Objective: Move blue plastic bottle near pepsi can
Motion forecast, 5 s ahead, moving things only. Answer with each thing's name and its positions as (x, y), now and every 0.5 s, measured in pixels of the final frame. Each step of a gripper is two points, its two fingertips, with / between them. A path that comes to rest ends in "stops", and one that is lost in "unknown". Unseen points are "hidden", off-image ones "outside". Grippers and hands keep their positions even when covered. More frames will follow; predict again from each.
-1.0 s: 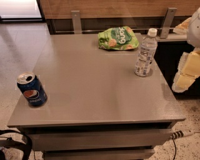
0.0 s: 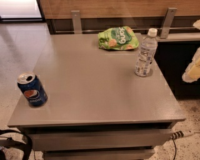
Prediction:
clear plastic bottle with white cap: (146, 54) (146, 54) (146, 54) (146, 54) (146, 54) (146, 54) (146, 54) (145, 53) (145, 52) (144, 52) (142, 48)
robot gripper with yellow fingers: (186, 79)/(194, 25) (183, 71)/(199, 27) (175, 65)/(193, 31) (164, 63)/(178, 32) (157, 63)/(169, 34) (151, 65)/(162, 36) (146, 68)/(155, 39) (143, 63)/(150, 43) (140, 58)/(146, 48) (138, 57)/(145, 47) (136, 54)/(143, 43)

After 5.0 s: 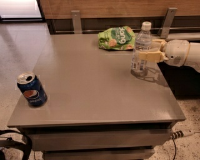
clear plastic bottle with white cap: (142, 48) (129, 45) (108, 52) (92, 59) (75, 68) (68, 73) (62, 78) (63, 80) (64, 80) stops
robot gripper with yellow fingers: (136, 54)/(143, 43) (122, 54)/(131, 41) (100, 62)/(110, 48) (84, 70)/(94, 54) (67, 80)/(77, 62) (60, 85)/(70, 66) (55, 90)/(64, 70) (55, 91)/(64, 71) (57, 90)/(66, 72) (57, 90)/(67, 72) (56, 99)/(72, 65)

